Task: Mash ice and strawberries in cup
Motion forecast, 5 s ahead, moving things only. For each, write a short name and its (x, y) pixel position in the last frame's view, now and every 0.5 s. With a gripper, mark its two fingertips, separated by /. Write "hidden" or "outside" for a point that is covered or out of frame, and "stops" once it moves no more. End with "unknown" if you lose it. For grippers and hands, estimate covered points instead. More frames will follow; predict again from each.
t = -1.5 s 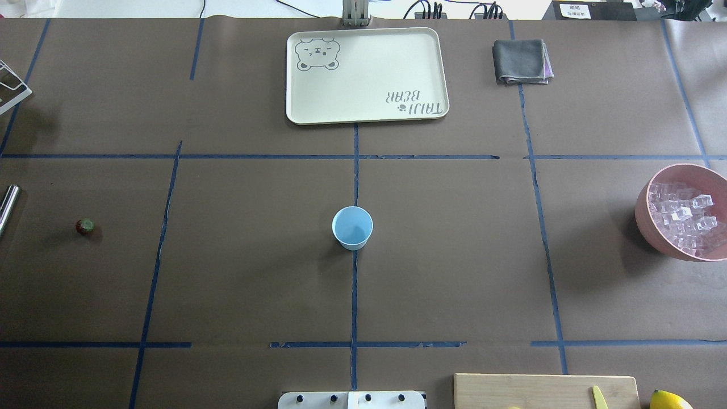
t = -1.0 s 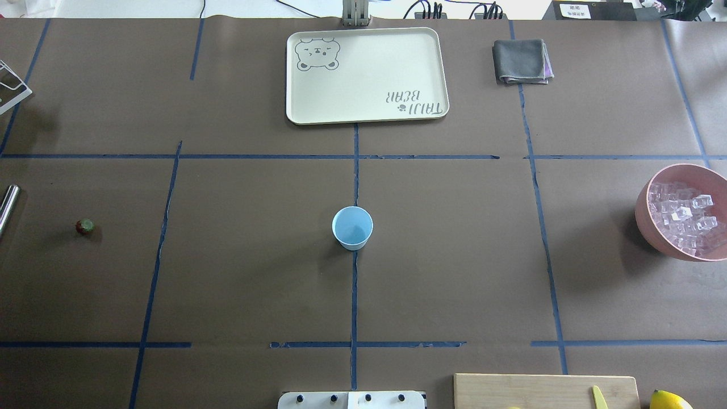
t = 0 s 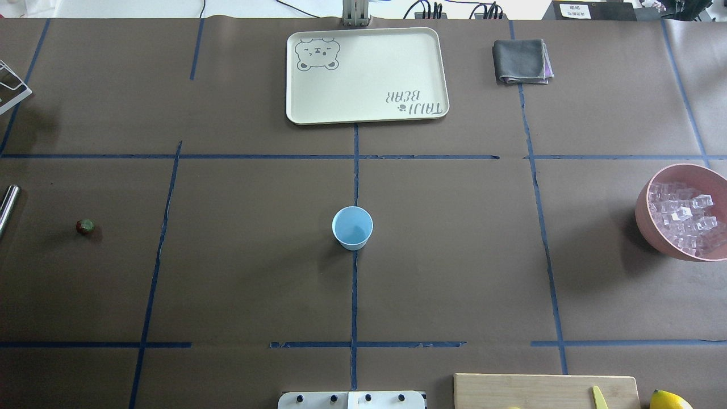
clear ice cube: (702, 201) (702, 201) (702, 201) (702, 201) (702, 201) (702, 201) (702, 201) (702, 201) (702, 201) (701, 200) (712, 189)
robot's right gripper: outside outside (725, 165)/outside (703, 178)/outside (693, 187)/(726, 187) (691, 193)/(723, 193) (688, 199)/(718, 198) (689, 202)/(717, 201) (692, 203)/(719, 202) (696, 202)/(709, 202) (709, 188)/(720, 188)

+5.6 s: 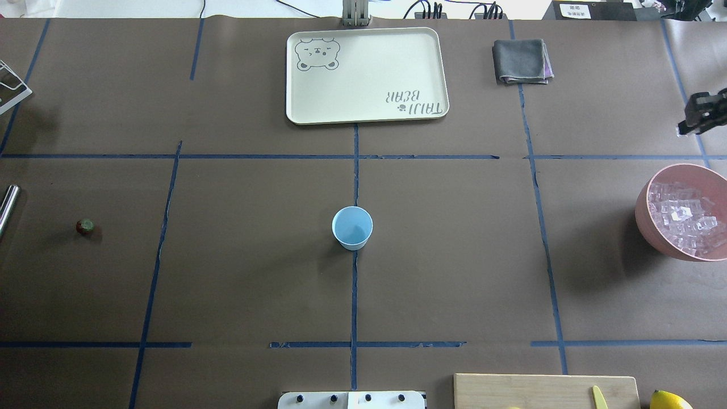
clear ice cube: (683, 132) (550, 156) (425, 178) hidden hidden (349, 229) (351, 232) (354, 235) stops
robot's right gripper: (676, 131)/(688, 131) (518, 133)/(530, 133) (414, 182)/(425, 181) (352, 217)/(364, 216) (343, 219)/(354, 218) (341, 221)/(352, 221) (326, 222)/(367, 221) (341, 184)/(389, 186) (445, 141)/(496, 145) (589, 148)/(641, 147) (665, 180)/(715, 175)

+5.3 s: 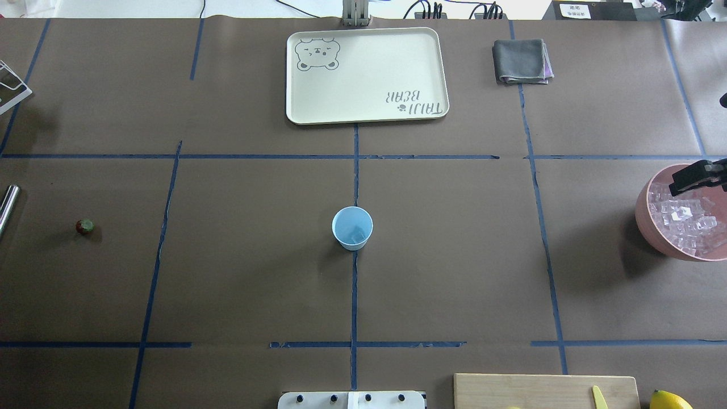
clear ice cube: (707, 224) (707, 224) (707, 224) (707, 224) (707, 224) (707, 224) (706, 224) (704, 223) (702, 221) (701, 220) (702, 198)
robot's right gripper: (672, 191)/(720, 187) (676, 205)/(713, 201) (698, 216)/outside (706, 220)/outside (705, 221)/outside (701, 222)/(726, 217) (696, 226)/(721, 220) (697, 227)/(721, 221) (695, 225)/(718, 219) (696, 222)/(709, 219) (711, 211)/(723, 208)

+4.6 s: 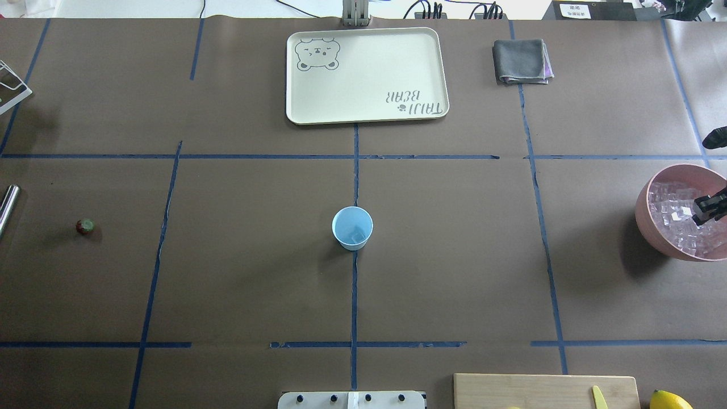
clear ice cube: (701, 219) (702, 194) (696, 168) (556, 140) (468, 172) (382, 207) (356, 218) (352, 219) (350, 221) (350, 227) (350, 233)
robot's right gripper: (696, 221)/(707, 218) (717, 209)/outside (689, 160)/(702, 158) (546, 137)/(560, 137) (397, 182)/(411, 184) (356, 208)/(369, 210) (350, 218)/(362, 220) (342, 215)/(354, 217) (343, 215)/(356, 217) (337, 214)/(361, 218) (334, 200)/(381, 206)

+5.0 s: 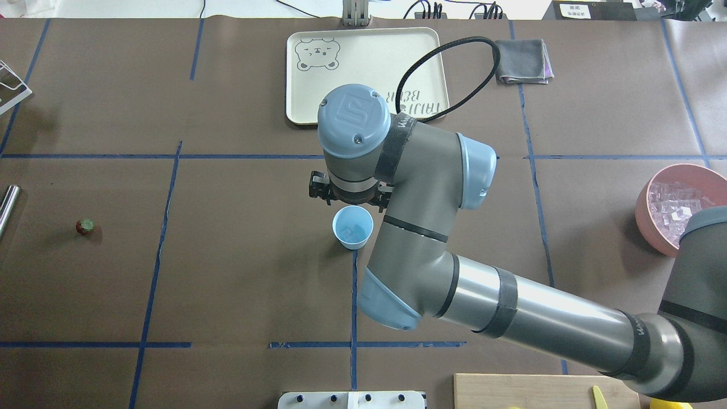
robot's right gripper: (334, 200)/(381, 206) (423, 166)/(472, 170) (553, 153)/(605, 150) (629, 172)/(676, 166) (659, 185)/(704, 178) (667, 198)/(711, 193) (669, 204)/(710, 200) (664, 214)/(699, 209) (663, 218)/(692, 214) (666, 219)/(690, 216) (671, 214)/(683, 212)

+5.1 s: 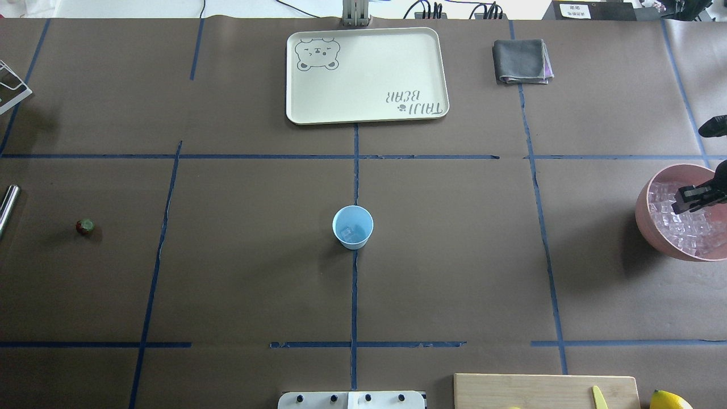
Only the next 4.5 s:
clear ice cube: (680, 208) (647, 178) (507, 180) (412, 197) (365, 211) hidden hidden hidden (354, 233) (354, 233)
robot's right gripper: (674, 210)/(685, 208) (650, 180)/(662, 178) (497, 175)/(509, 175) (395, 199)/(407, 200) (367, 213)/(379, 213) (351, 221)/(364, 222) (344, 224)/(356, 225) (342, 224)/(356, 224) (331, 223)/(369, 223) (327, 210)/(375, 211)

